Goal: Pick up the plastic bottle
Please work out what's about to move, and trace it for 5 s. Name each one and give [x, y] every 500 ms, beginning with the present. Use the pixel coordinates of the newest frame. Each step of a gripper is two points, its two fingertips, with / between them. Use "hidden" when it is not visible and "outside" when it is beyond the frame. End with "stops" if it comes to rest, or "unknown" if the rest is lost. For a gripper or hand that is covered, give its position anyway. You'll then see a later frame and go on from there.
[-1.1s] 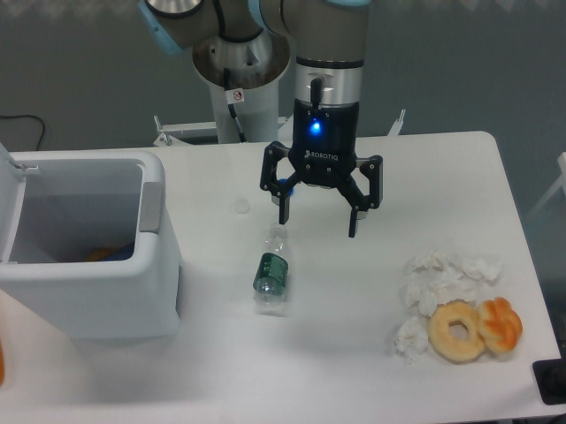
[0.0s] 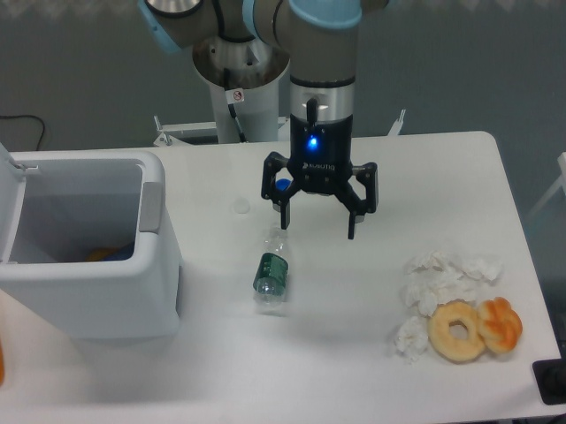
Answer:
gripper: [349, 234]/[287, 226] [334, 250]/[277, 239] [334, 265]/[280, 253] [329, 267]/[277, 255] [322, 274]/[271, 262] [303, 290]/[255, 275] [297, 296]/[251, 281] [292, 298]/[246, 283] stops

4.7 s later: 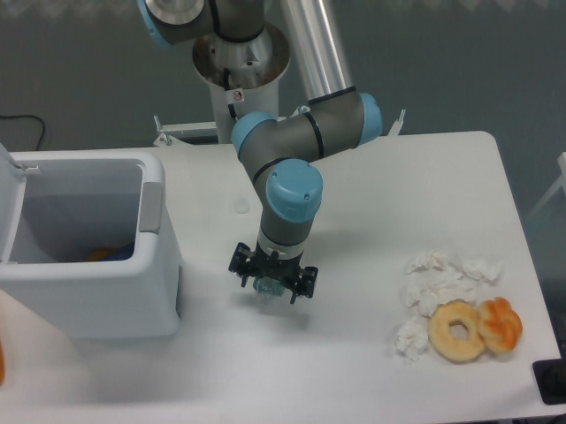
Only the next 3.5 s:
gripper: [291, 299]/[246, 284] [290, 300]/[248, 286] [287, 300]/[250, 287] [285, 300]/[251, 288] [284, 300]/[253, 289] [282, 300]/[254, 290] [281, 300]/[254, 290] [287, 317]/[255, 306]

